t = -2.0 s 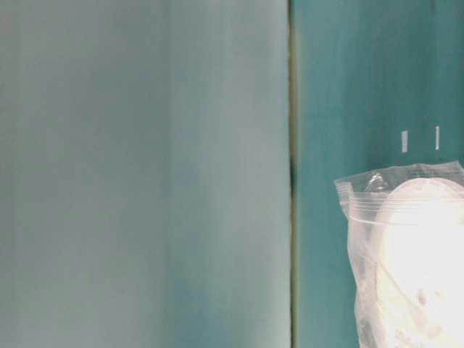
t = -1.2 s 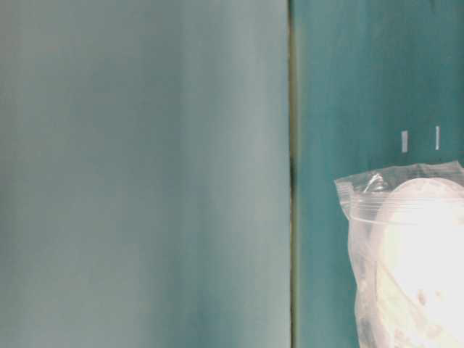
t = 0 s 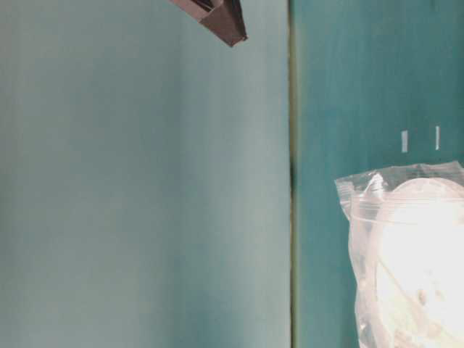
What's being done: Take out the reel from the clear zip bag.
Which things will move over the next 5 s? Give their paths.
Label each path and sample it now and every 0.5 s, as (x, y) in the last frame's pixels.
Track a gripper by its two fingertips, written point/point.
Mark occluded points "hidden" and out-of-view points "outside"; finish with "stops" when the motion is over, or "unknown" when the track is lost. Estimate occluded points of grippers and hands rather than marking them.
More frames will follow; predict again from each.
white component reel: (427, 290) (427, 290) (427, 290) (427, 290) (427, 290) (427, 290) (427, 290) (427, 290) (427, 291) (427, 294) (428, 302)
black robot gripper: (239, 42)/(262, 0) (239, 42)/(262, 0) (239, 42)/(263, 0) (240, 40)/(264, 0) (252, 39)/(276, 0) (308, 55)/(333, 17) (360, 135)/(385, 97) (392, 184)/(413, 142) (401, 220)/(421, 175) (398, 229)/(416, 187) (395, 219)/(407, 197)

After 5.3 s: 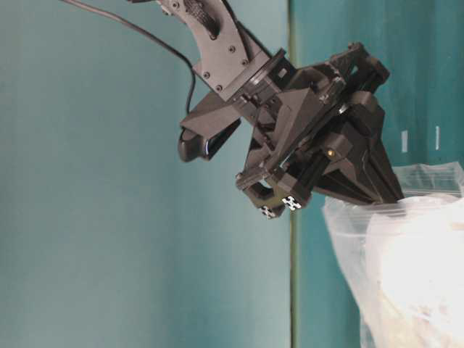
white component reel: (428, 306) (432, 280) (434, 216) (433, 155) (432, 100) (430, 68) (427, 37) (428, 29) stops
clear zip bag: (415, 278) (419, 275) (422, 275) (422, 275) (423, 275) (422, 275) (422, 275) (422, 275) (422, 274) (422, 272) (423, 267)
black robot gripper: (394, 212)/(402, 203) (410, 183)/(415, 174) (415, 116)/(420, 105) (411, 56)/(417, 47) (408, 10)/(414, 1) outside outside outside outside outside outside

